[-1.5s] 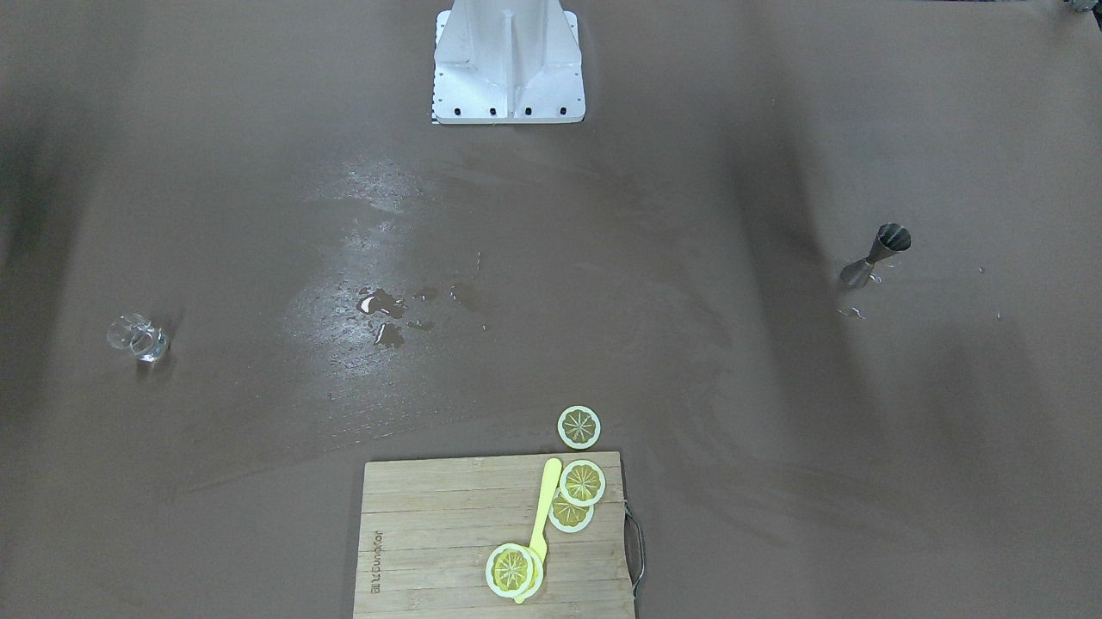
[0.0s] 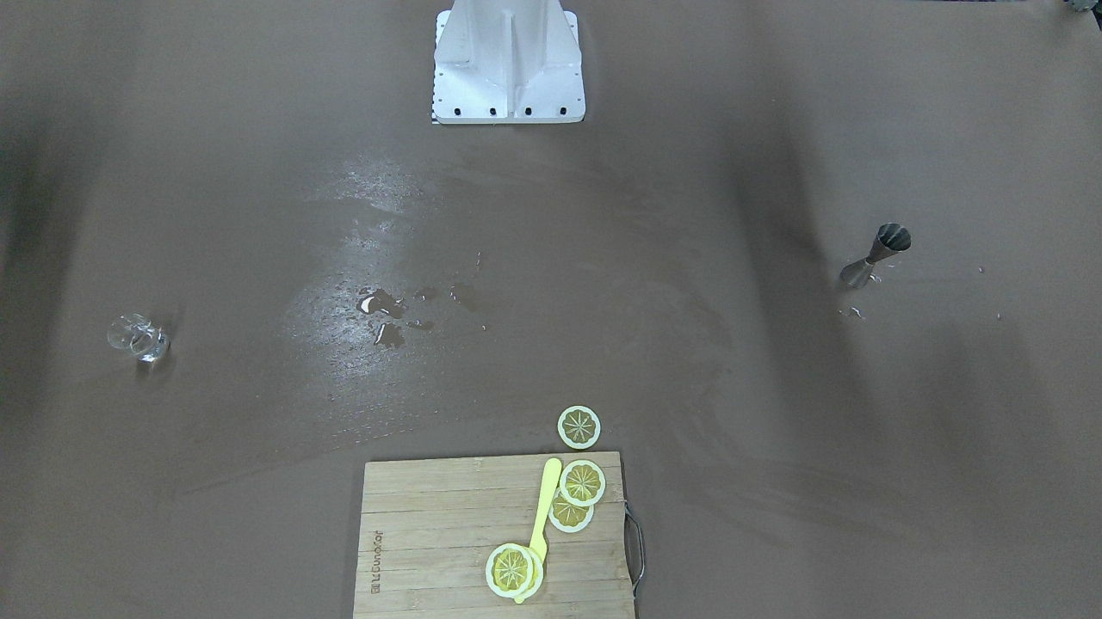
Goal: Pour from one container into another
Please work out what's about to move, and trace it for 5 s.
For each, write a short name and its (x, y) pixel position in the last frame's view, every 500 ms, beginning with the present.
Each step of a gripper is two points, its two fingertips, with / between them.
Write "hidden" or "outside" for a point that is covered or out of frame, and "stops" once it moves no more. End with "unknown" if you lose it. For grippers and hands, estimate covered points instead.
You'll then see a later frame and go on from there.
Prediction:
robot's right gripper: outside outside outside outside outside outside outside outside outside outside (20, 322)/outside

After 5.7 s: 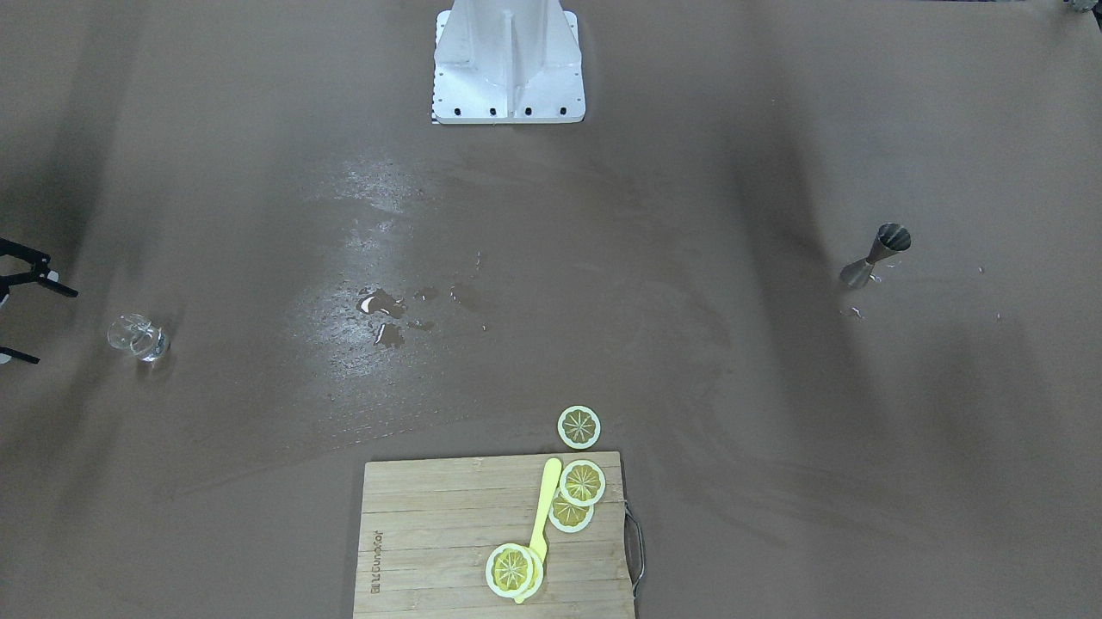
small clear glass cup: (140, 337) (140, 337) (140, 337) (140, 337) (140, 337) (140, 337) (139, 337) (137, 336) (132, 337) (113, 343) (102, 347)
robot's left gripper: outside outside outside outside outside outside/(1024, 202) (1024, 194)/(948, 156) (995, 166)/(919, 131) (967, 149)/(895, 117) (942, 145)/(871, 117) (916, 135)/(849, 108)
robot's right gripper: (73, 299)/(40, 360) (86, 300)/(61, 359) (101, 300)/(79, 358) (113, 306)/(93, 363) (131, 321)/(114, 378) (146, 317)/(132, 374) (147, 317)/(136, 367) (151, 317)/(140, 364) (155, 318)/(146, 360) (140, 332)/(132, 362) (115, 349)/(104, 381)

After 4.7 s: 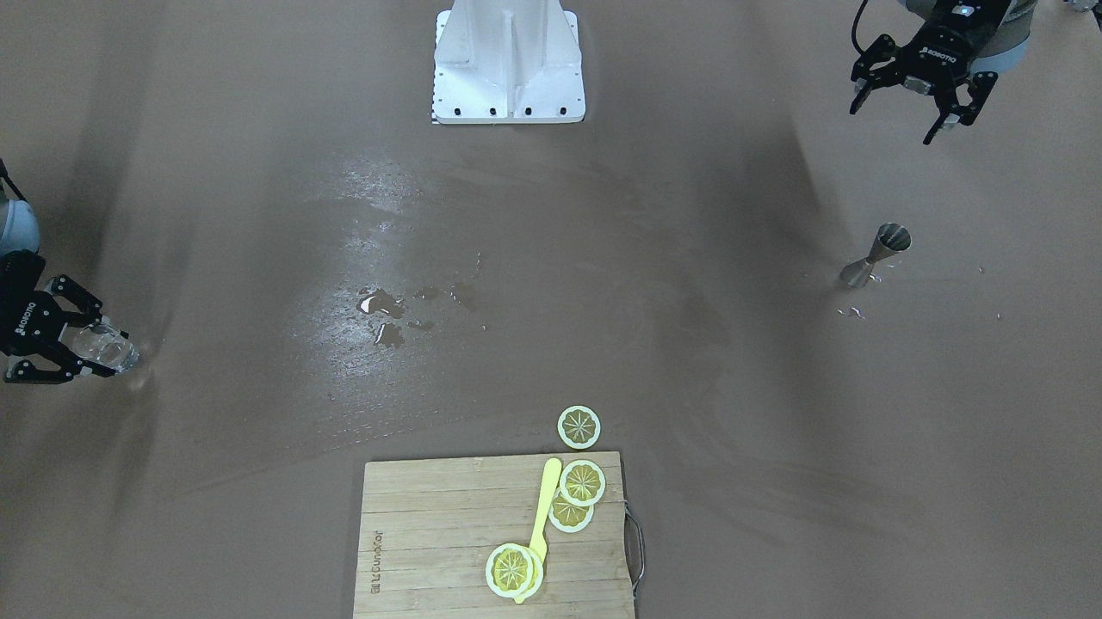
small clear glass cup: (103, 346) (101, 348) (99, 351) (112, 348) (138, 329) (160, 295) (183, 265) (213, 252) (242, 239) (268, 226) (265, 214)
robot's left gripper: (926, 140)/(856, 113) (929, 132)/(862, 107) (937, 133)/(870, 116) (930, 129)/(864, 118) (925, 122)/(861, 120) (920, 112)/(860, 110) (891, 108)/(849, 104) (847, 103)/(847, 103) (828, 102)/(828, 102) (807, 108)/(807, 108) (810, 140)/(810, 140)
robot's right gripper: (126, 339)/(116, 370) (109, 353)/(96, 385) (114, 346)/(101, 379) (153, 334)/(141, 368) (180, 310)/(167, 347) (201, 272)/(191, 309) (210, 255)/(199, 292) (229, 239)/(218, 276) (270, 236)/(259, 271) (288, 221)/(276, 254) (287, 210)/(273, 244)

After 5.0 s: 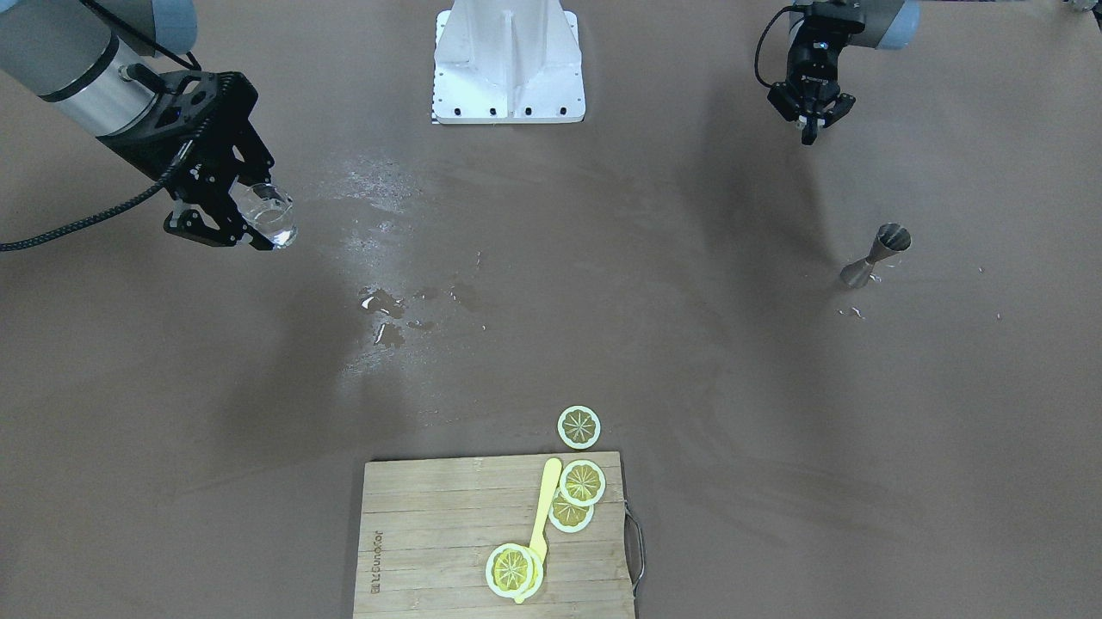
robot's left gripper: (810, 141)/(810, 141) (818, 174)/(817, 174) (859, 187)/(814, 182) (887, 202)/(828, 197) (907, 222)/(848, 224) (899, 231)/(843, 236) (904, 237)/(852, 244) (904, 245)/(855, 253) (900, 251)/(862, 259) (897, 255)/(864, 262) (900, 258)/(859, 268)
robot's right gripper: (286, 210)/(273, 244) (287, 205)/(273, 239) (289, 201)/(275, 235) (287, 198)/(273, 232) (279, 194)/(264, 229) stops

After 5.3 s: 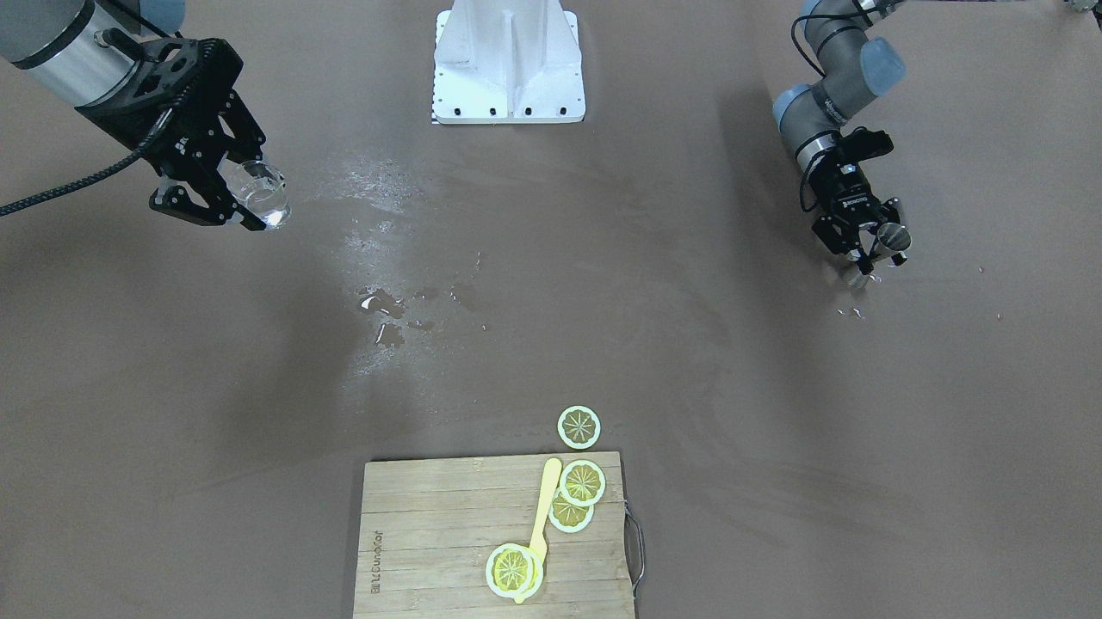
small clear glass cup: (258, 196) (262, 197) (269, 196) (281, 190) (292, 185) (307, 177) (325, 170) (353, 173) (360, 189) (367, 206) (371, 263)
steel double-cone jigger: (875, 256) (873, 253) (847, 246) (775, 231) (702, 216) (658, 228) (619, 248) (577, 288) (536, 301) (495, 314) (470, 313)
robot's left gripper: (905, 263)/(868, 273) (890, 272)/(879, 275) (848, 259)/(835, 262) (753, 251)/(739, 255) (707, 240)/(692, 244) (668, 251)/(652, 254) (639, 279)/(622, 283) (591, 321)/(574, 326) (535, 342)/(518, 345) (504, 346)/(487, 347) (485, 340)/(468, 340)
robot's right gripper: (279, 190)/(265, 225) (283, 191)/(269, 226) (285, 191)/(272, 225) (295, 185)/(281, 219) (310, 178)/(297, 213) (312, 175)/(299, 211) (339, 164)/(326, 200) (365, 169)/(356, 205) (371, 171)/(365, 207) (371, 199)/(365, 237) (364, 259)/(358, 299)

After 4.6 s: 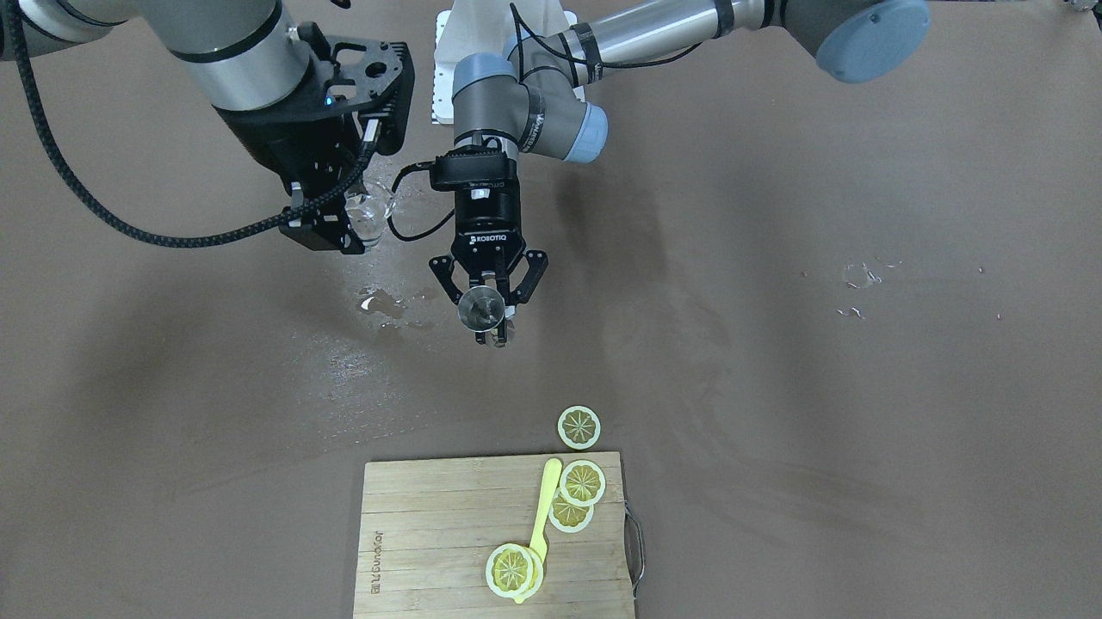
small clear glass cup: (369, 210) (372, 276) (385, 299) (400, 316) (404, 327) (403, 335) (402, 344) (397, 349) (390, 352) (398, 350) (408, 348)
steel double-cone jigger: (487, 316) (466, 312) (463, 322) (462, 334) (460, 339) (458, 340) (456, 340) (460, 338) (469, 334) stops
robot's left gripper: (501, 345)/(484, 346) (481, 340)/(464, 340) (475, 345)/(459, 344) (478, 361)/(462, 360) (474, 368)/(458, 366) (471, 367)/(455, 365) (470, 366)/(454, 364) (473, 366)/(457, 364) (486, 360)/(470, 357) (493, 356)/(478, 353) (495, 357)/(480, 354)
robot's right gripper: (366, 210)/(360, 248) (366, 270)/(361, 310) (385, 294)/(382, 335) (395, 301)/(393, 343) (403, 313)/(400, 356) (400, 321)/(399, 365) (389, 325)/(389, 368) (390, 327)/(390, 371) (385, 326)/(384, 370) (387, 328)/(386, 371) (394, 328)/(395, 371)

